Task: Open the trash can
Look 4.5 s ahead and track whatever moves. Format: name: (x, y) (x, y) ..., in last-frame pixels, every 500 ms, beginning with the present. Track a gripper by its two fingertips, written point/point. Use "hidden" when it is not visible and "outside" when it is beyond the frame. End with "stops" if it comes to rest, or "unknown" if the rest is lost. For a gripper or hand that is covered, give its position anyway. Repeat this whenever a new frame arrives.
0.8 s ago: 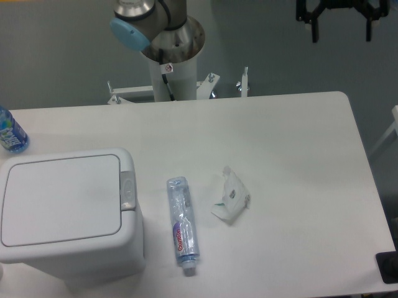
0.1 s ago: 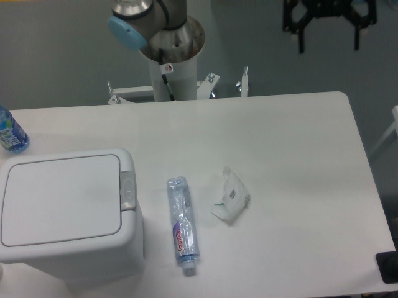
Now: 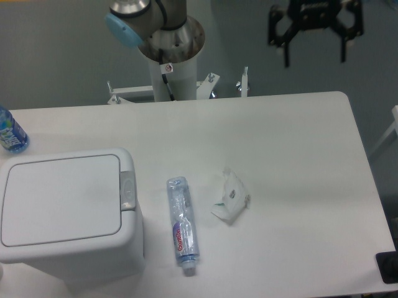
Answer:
white trash can lid: (62, 199) (62, 199) (62, 199) (62, 199) (62, 199) (62, 199) (52, 196) (23, 188) (10, 190) (10, 197)
gripper: (345, 55)/(293, 60) (256, 116)/(208, 123) (203, 166)/(158, 168) (184, 182)/(137, 182) (178, 187)/(132, 188) (178, 188)/(133, 188) (178, 190)/(134, 192) (178, 192)/(134, 193) (180, 192)/(133, 192) (277, 162)/(227, 175)

